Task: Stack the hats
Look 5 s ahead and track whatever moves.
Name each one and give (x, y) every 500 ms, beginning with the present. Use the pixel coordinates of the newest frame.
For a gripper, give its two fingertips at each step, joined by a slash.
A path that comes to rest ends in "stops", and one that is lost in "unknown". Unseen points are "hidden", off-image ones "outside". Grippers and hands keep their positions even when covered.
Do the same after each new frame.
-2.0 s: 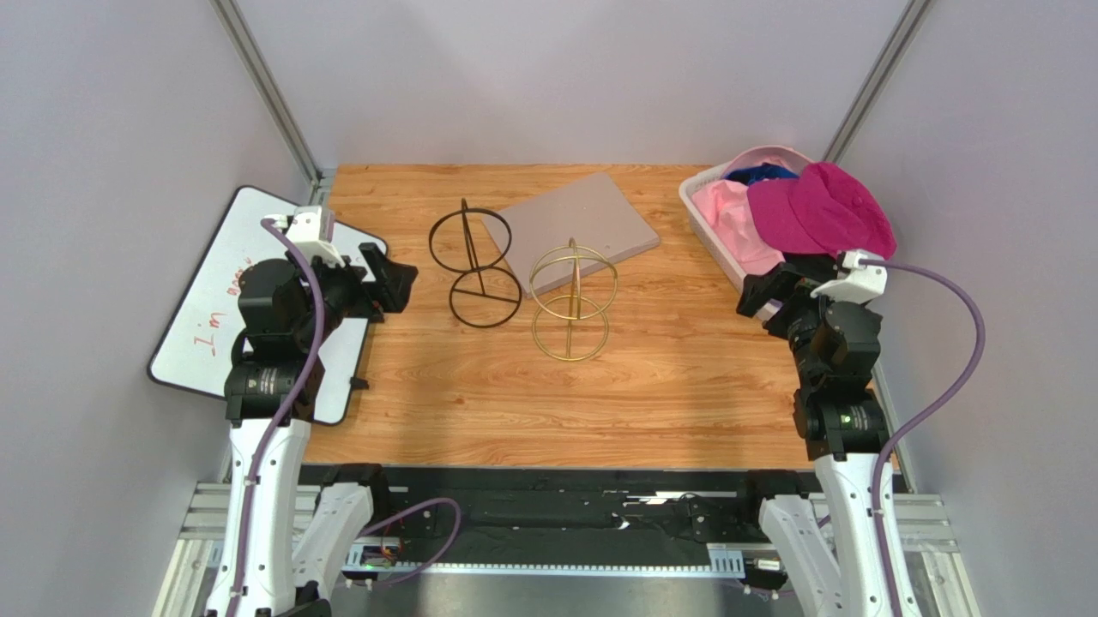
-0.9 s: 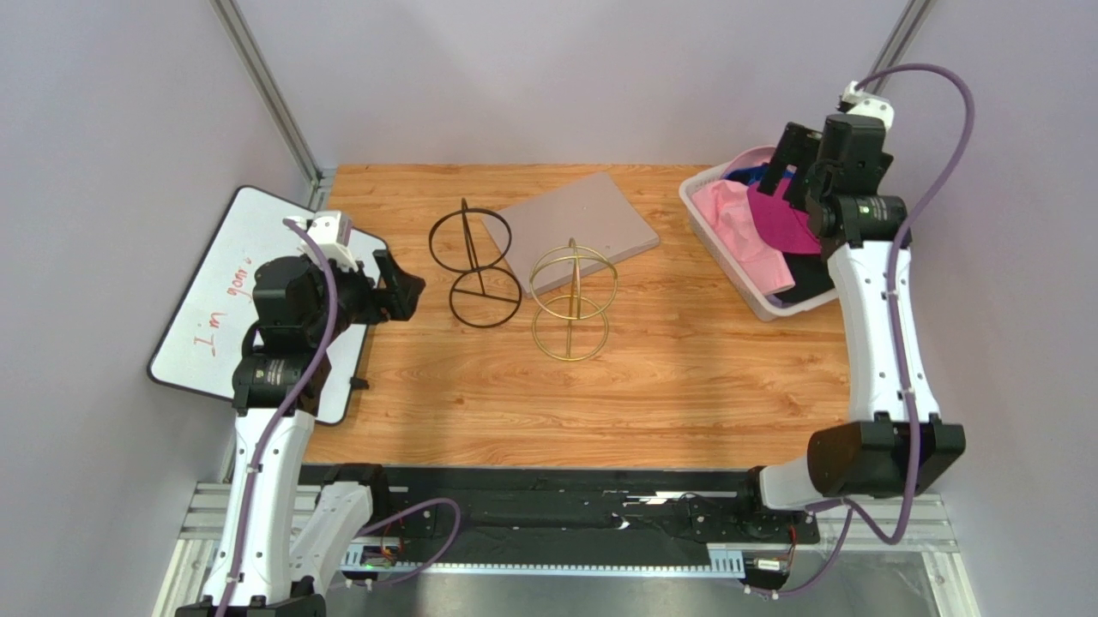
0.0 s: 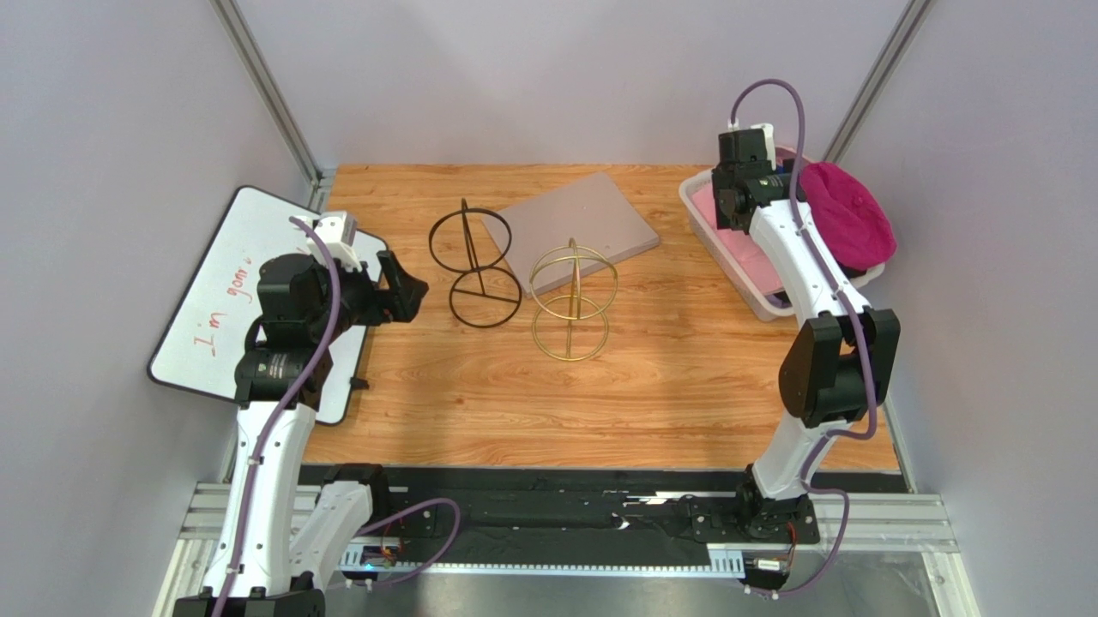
magenta cap: (834, 214) (834, 214) (834, 214) (840, 214) (841, 216) (831, 190) (760, 119) (637, 164) (576, 226) (565, 257) (560, 273)
robot's right gripper: (745, 220)/(790, 216) (753, 217)/(792, 212) (756, 218)/(796, 213) (763, 229)/(803, 223) (780, 226)/(791, 224) (810, 195)/(810, 195) (766, 126)/(766, 126) (628, 186)/(628, 186) (596, 243)/(596, 243) (588, 280)/(588, 280) (583, 298)/(583, 298)

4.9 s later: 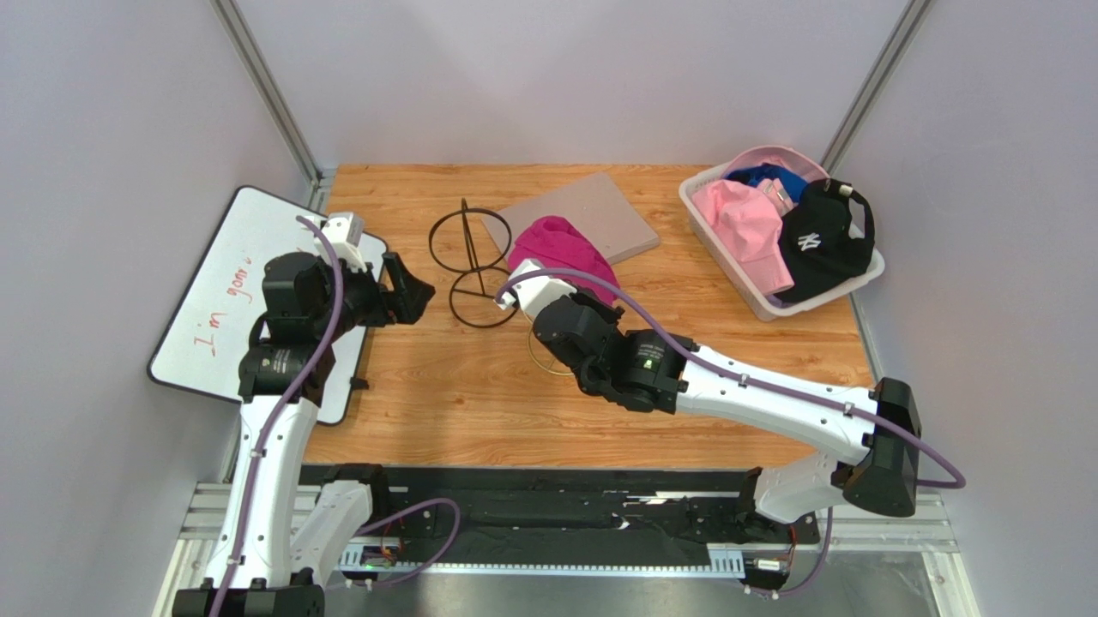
magenta cap: (561, 273) (556, 274) (563, 276) (568, 280) (582, 280) (589, 277) (586, 278) (584, 283) stops
robot's left gripper: (388, 288)/(432, 288) (429, 304)/(473, 308) (483, 332)/(520, 336) (517, 320)/(536, 322) (543, 313)/(557, 315) (565, 296)/(579, 297) (546, 293)/(576, 295) (505, 306)/(540, 310) (502, 301)/(536, 301) (523, 291)/(551, 287) (543, 287)/(554, 284)
robot's right gripper: (585, 294)/(585, 294) (580, 307)/(580, 307) (585, 308)/(585, 308) (592, 314)/(592, 314) (609, 312)/(609, 312) (619, 301)/(619, 301) (602, 318)/(602, 318) (602, 326)/(602, 326) stops

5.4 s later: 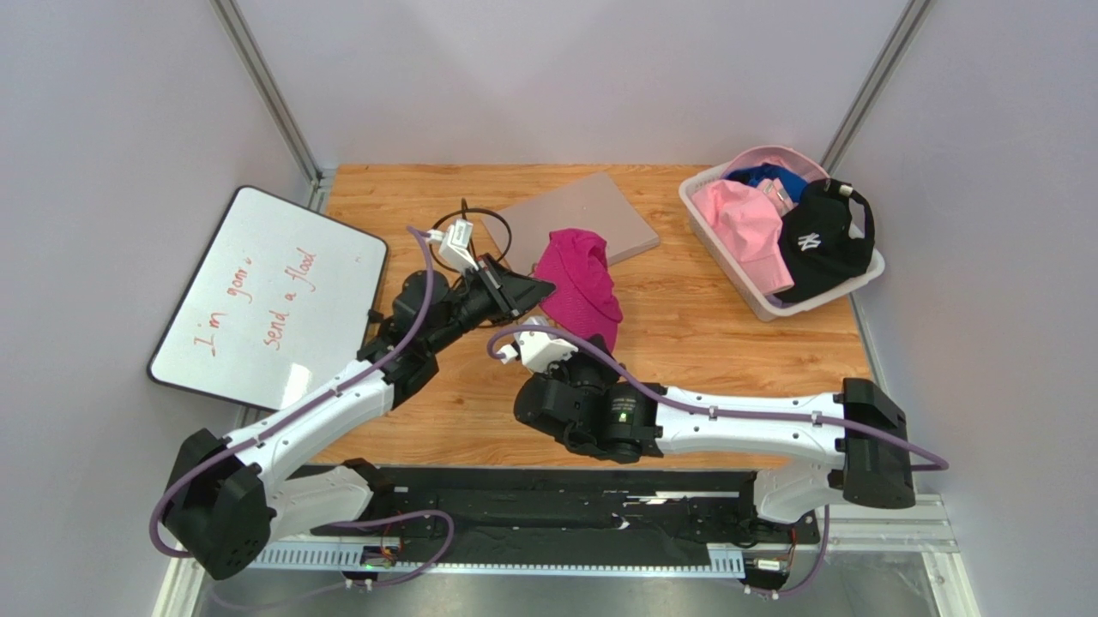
magenta cap: (578, 290) (590, 276) (584, 269) (552, 290) (542, 308) (536, 295) (527, 283) (519, 296) (511, 309) stops
gold wire hat stand: (561, 319) (558, 320) (552, 322) (550, 322) (546, 321) (543, 320) (542, 319) (538, 318) (534, 316) stops
robot's left gripper: (552, 285)/(553, 284) (563, 281)/(563, 281) (557, 269)/(557, 269) (515, 307)/(515, 307) (502, 325)/(502, 325) (509, 299)/(509, 299) (480, 290)/(480, 290) (469, 312)/(469, 312) (465, 320)/(465, 320) (457, 314)/(457, 314) (456, 314)/(456, 314)
robot's right gripper: (595, 340)/(595, 340) (589, 359)/(628, 327) (623, 345)/(675, 315) (612, 344)/(662, 313) (605, 347)/(654, 316) (597, 330)/(646, 300) (595, 286)/(635, 265) (567, 285)/(604, 259) (560, 283)/(601, 254) (556, 287)/(587, 262) (548, 283)/(565, 266)

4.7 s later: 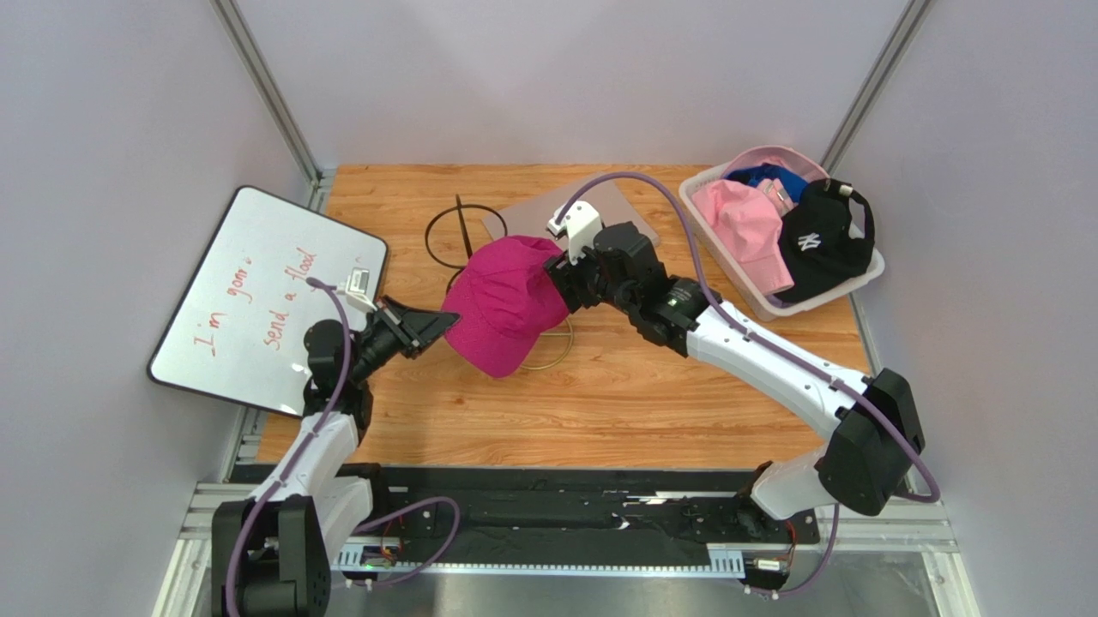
robot's right gripper: (555, 284)/(580, 262) (550, 280)/(557, 273) (555, 277)/(555, 277) (554, 264)/(558, 259) (551, 285)/(578, 255) (555, 284)/(568, 266) (562, 277)/(562, 277) (569, 266)/(569, 266) (573, 274)/(573, 274) (567, 246)/(567, 246) (553, 245)/(553, 245)

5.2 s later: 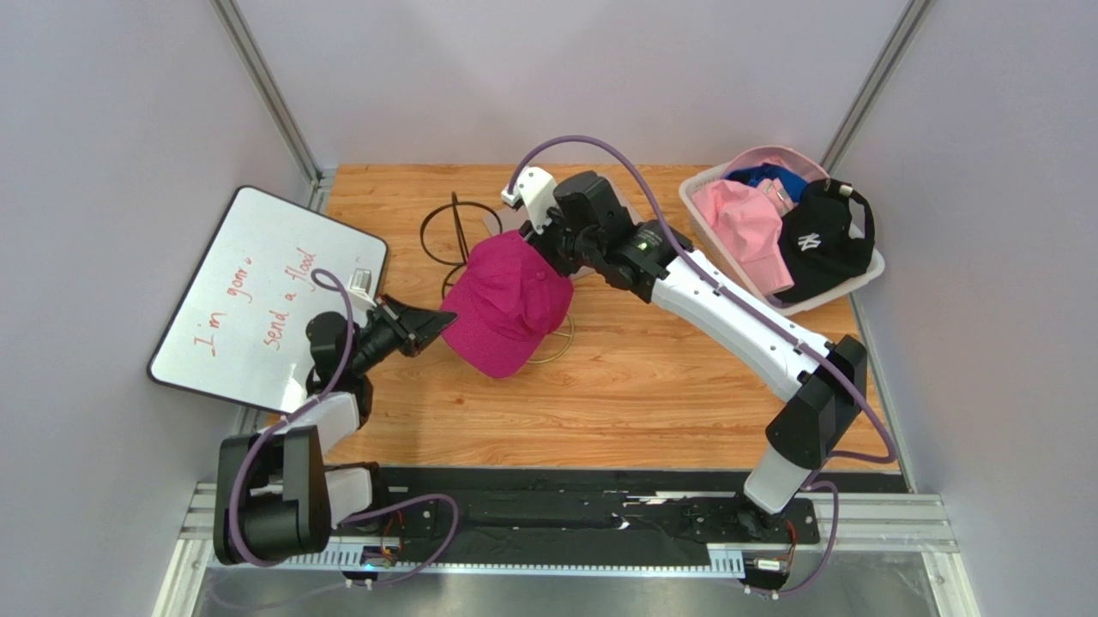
magenta cap: (506, 303) (508, 310) (518, 317) (536, 325) stops
gold wire hat stand: (530, 307) (530, 309) (533, 312) (552, 321) (564, 326) (564, 326) (564, 326) (569, 328) stops
robot's left gripper: (454, 314)/(454, 314) (458, 320)/(458, 320) (471, 321)/(471, 321) (490, 328)/(490, 328) (495, 319)/(495, 319) (496, 318)/(496, 318) (494, 319)/(494, 319) (493, 318)/(493, 318) (488, 308)/(488, 308) (491, 317)/(491, 317) (491, 321)/(491, 321)
robot's right gripper: (543, 253)/(552, 243) (516, 270)/(539, 242) (490, 268)/(513, 242) (513, 276)/(533, 254) (553, 265)/(585, 242) (585, 313)/(612, 296) (576, 303)/(590, 293) (585, 296)/(585, 296) (596, 280)/(596, 280) (600, 300)/(600, 299) (599, 300)/(602, 298)

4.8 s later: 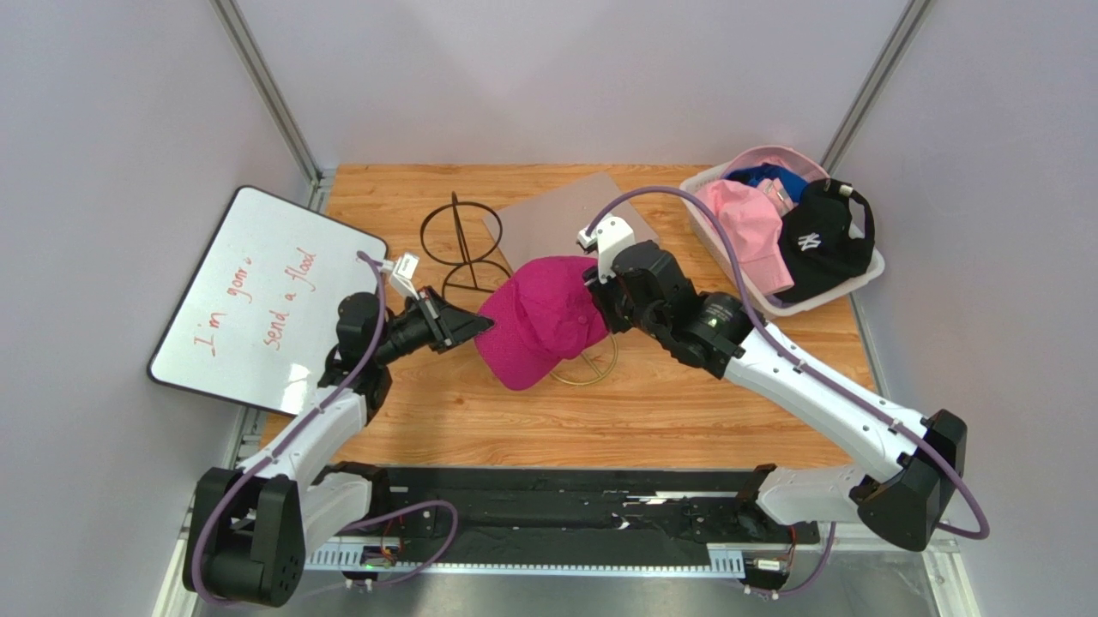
magenta cap: (542, 320) (542, 320) (544, 314) (544, 307) (550, 301) (554, 300) (560, 304) (559, 304) (559, 302) (555, 304) (564, 305)
robot's left gripper: (492, 320)/(492, 320) (491, 322)/(491, 322) (489, 315)/(489, 315) (489, 308)/(489, 308) (480, 321)/(492, 312) (458, 331)/(483, 320) (454, 334)/(481, 325) (456, 323)/(486, 320) (472, 320)/(504, 319) (470, 314)/(503, 313) (470, 310)/(503, 311)
robot's right gripper: (596, 302)/(605, 296) (607, 298)/(607, 298) (618, 283)/(618, 283) (602, 264)/(602, 264) (588, 249)/(588, 249) (573, 233)/(573, 233) (564, 236)/(564, 236) (581, 236)/(581, 235) (577, 245)/(596, 232) (583, 235)/(610, 220) (626, 216)/(655, 205)

